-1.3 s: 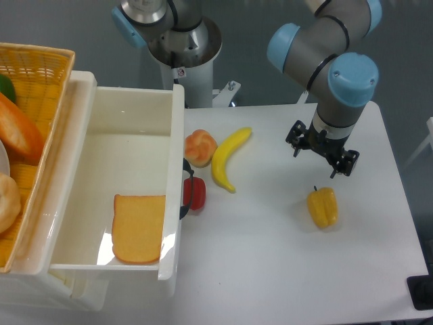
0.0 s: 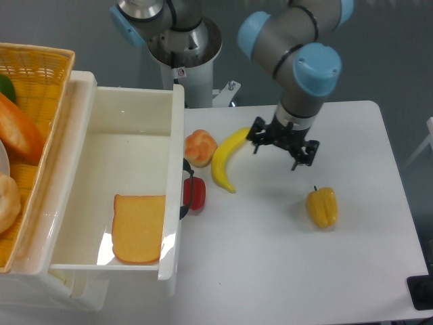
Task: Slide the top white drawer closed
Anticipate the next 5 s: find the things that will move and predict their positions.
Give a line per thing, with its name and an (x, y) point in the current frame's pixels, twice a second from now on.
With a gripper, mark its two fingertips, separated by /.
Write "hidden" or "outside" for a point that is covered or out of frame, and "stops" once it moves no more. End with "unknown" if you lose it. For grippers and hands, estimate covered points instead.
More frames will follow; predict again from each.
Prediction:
top white drawer: (122, 180) (122, 180) (122, 180) (122, 180) (121, 180) (116, 179) (106, 179) (90, 179) (69, 180) (51, 180) (38, 180)
slice of toast: (139, 229) (139, 229) (139, 229) (139, 229) (138, 229) (133, 228) (122, 227) (105, 227) (82, 228) (63, 228) hidden
gripper: (293, 164)/(259, 148) (252, 180)/(230, 173) (224, 189)/(224, 189) (201, 191)/(201, 191) (194, 192)/(194, 192) (191, 189)/(191, 189) (180, 189)/(180, 189) (164, 189)/(164, 189) (144, 191)/(144, 191) (127, 192)/(127, 192) (115, 196)/(115, 196)

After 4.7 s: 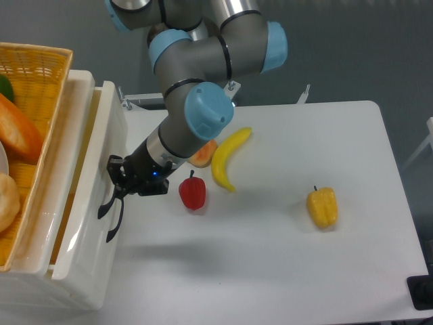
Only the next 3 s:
top white drawer: (43, 180) (34, 181) (32, 182) (32, 182) (34, 182) (37, 183) (55, 183)
slice of toast: (55, 228) hidden hidden hidden hidden hidden (66, 231)
gripper: (120, 194)/(120, 194) (108, 200)/(108, 200) (108, 207)/(108, 207) (163, 212)/(144, 207) (247, 196)/(224, 194) (315, 169)/(278, 175) (342, 161)/(302, 157)

